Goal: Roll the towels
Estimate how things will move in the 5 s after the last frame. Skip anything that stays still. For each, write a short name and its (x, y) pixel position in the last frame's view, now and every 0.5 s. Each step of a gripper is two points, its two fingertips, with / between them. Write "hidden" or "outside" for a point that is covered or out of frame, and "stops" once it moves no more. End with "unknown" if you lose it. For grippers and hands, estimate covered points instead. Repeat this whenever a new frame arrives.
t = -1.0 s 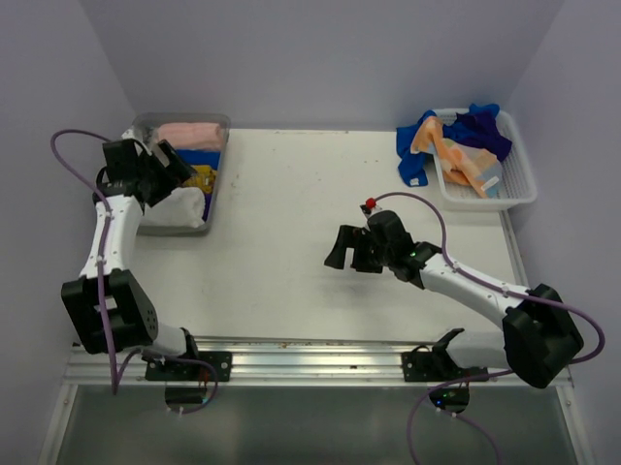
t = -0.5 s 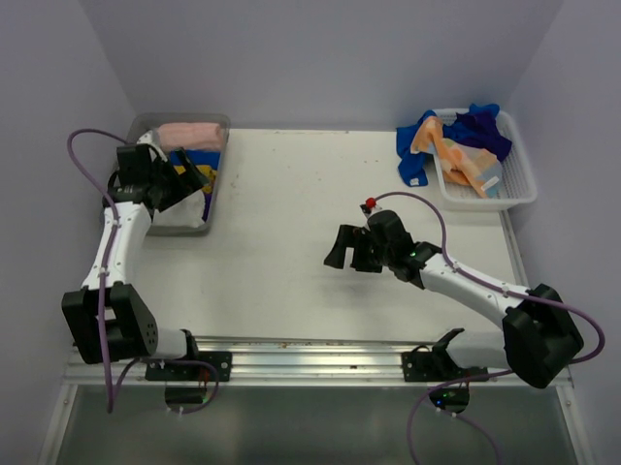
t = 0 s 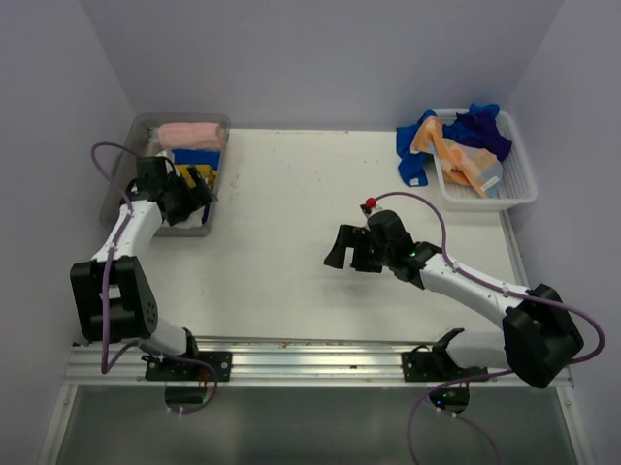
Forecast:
robot's left gripper: (191, 214)/(216, 199) (181, 207)/(209, 191) (186, 219)/(213, 204) (191, 221)/(217, 207) (186, 186)/(215, 172) (201, 207)/(227, 192) (188, 165)/(217, 151) (261, 195)/(293, 193) (272, 197)/(305, 198) (273, 201)/(305, 202) (272, 204)/(304, 206)
robot's right gripper: (325, 261)/(351, 264) (325, 262)/(350, 264) (324, 263)/(350, 265) (324, 263)/(350, 265) (325, 264)/(351, 266) (326, 262)/(352, 264) (343, 248)/(373, 250) (391, 211)/(429, 215) (411, 196)/(450, 204) (424, 129)/(451, 142) (432, 141)/(433, 141)

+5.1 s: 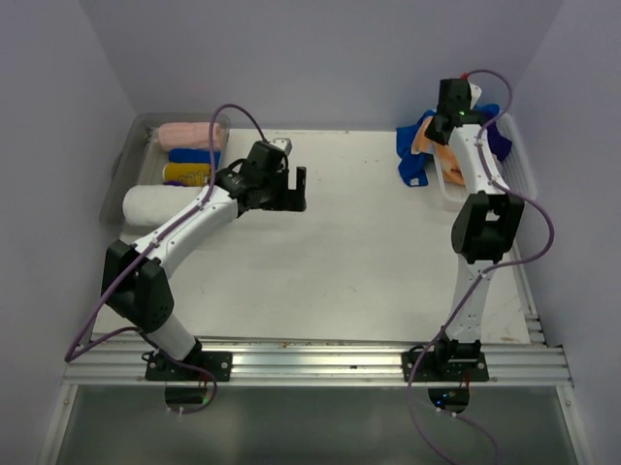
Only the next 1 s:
robot's right gripper: (436, 138)/(436, 138) (462, 93)/(478, 100) (435, 115)/(467, 129)

